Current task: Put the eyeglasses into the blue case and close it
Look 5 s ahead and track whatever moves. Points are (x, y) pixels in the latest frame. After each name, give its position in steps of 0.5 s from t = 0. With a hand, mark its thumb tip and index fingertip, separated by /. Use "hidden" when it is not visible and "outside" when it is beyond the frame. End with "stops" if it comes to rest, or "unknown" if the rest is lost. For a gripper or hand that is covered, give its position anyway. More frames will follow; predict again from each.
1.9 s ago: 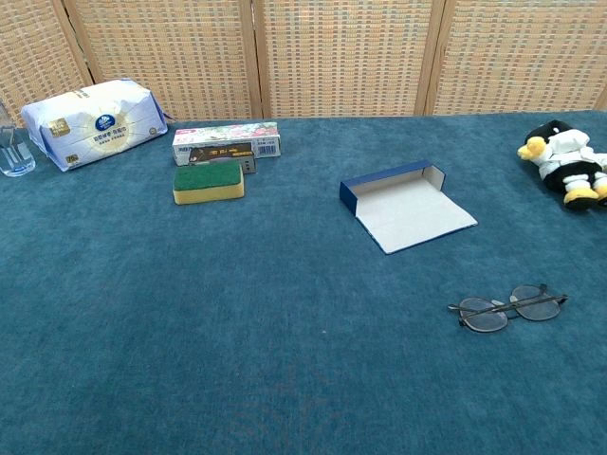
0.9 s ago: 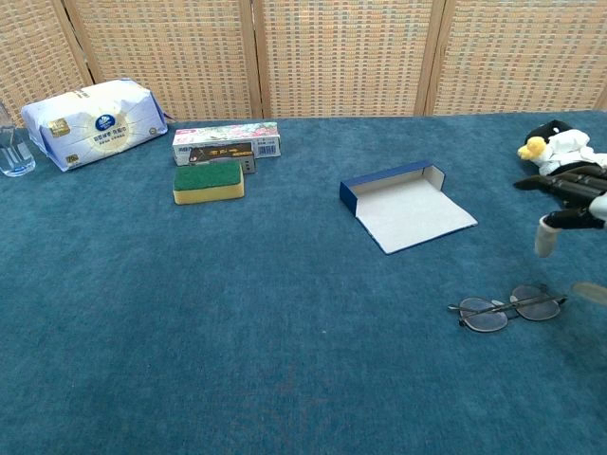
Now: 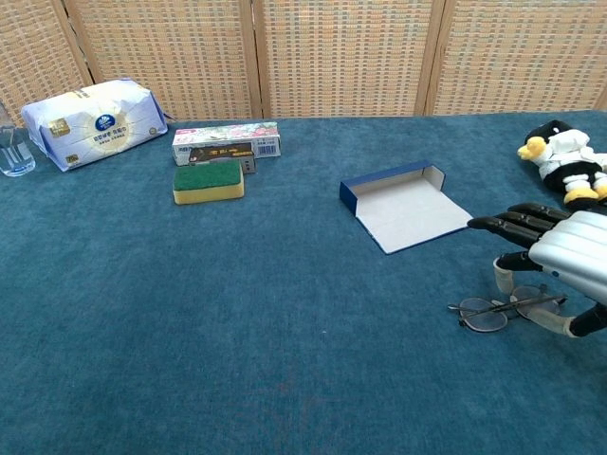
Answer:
dark-framed eyeglasses: (509, 309) (511, 310) (514, 307) (500, 274) (471, 221) (441, 189) (418, 188) (399, 193) stops
five-fingered robot hand: (528, 313)/(506, 291) (524, 317)/(512, 302) (519, 307)/(519, 298) (503, 274)/(504, 265) (471, 220)/(472, 212) (437, 187)/(439, 180) (415, 187)/(416, 178) (396, 192)/(396, 185) (396, 190)/(371, 153) (385, 173)/(349, 125) (365, 135)/(345, 153)

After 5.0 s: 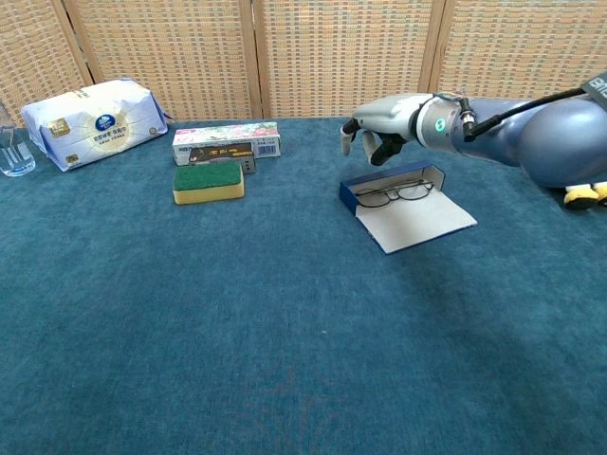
dark-framed eyeglasses: (395, 194) (399, 196) (421, 211) (462, 233) (486, 246) stops
blue glasses case: (404, 205) (411, 209) (433, 228) (470, 250) (487, 264) stops
five-fingered robot hand: (365, 135)/(345, 153) (389, 154)/(374, 172) (413, 167)/(401, 190) (467, 176)/(456, 205) (502, 182)/(480, 194) (505, 207)/(464, 147) (518, 286)/(479, 228) (509, 305)/(473, 248) (504, 318)/(469, 263) (502, 317)/(470, 267) (500, 315)/(472, 272)

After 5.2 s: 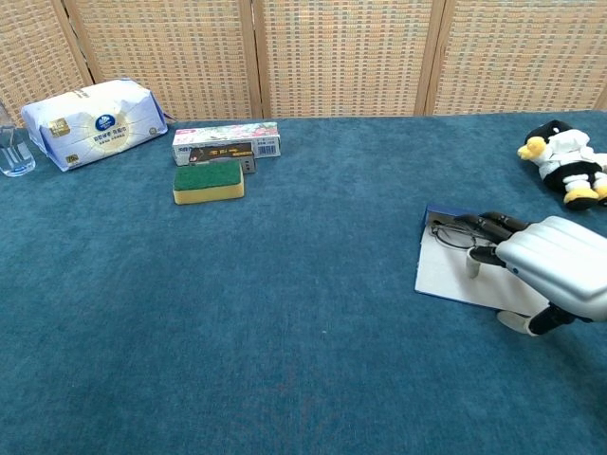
dark-framed eyeglasses: (485, 244) (479, 235) (476, 233) (476, 238) (474, 251) (485, 280) (486, 294) (482, 297) hidden hidden hidden
blue glasses case: (487, 263) (482, 245) (478, 234) (479, 239) (481, 251) (498, 277) (499, 291) (491, 291) stops
five-fingered robot hand: (499, 316)/(472, 276) (494, 284)/(479, 266) (486, 256)/(475, 243) (486, 258)/(479, 244) (493, 257)/(487, 244) (518, 281)/(509, 269) (519, 288)/(506, 275) (505, 278)/(490, 264) (501, 277)/(466, 224) (507, 292)/(441, 195) (510, 312)/(448, 237)

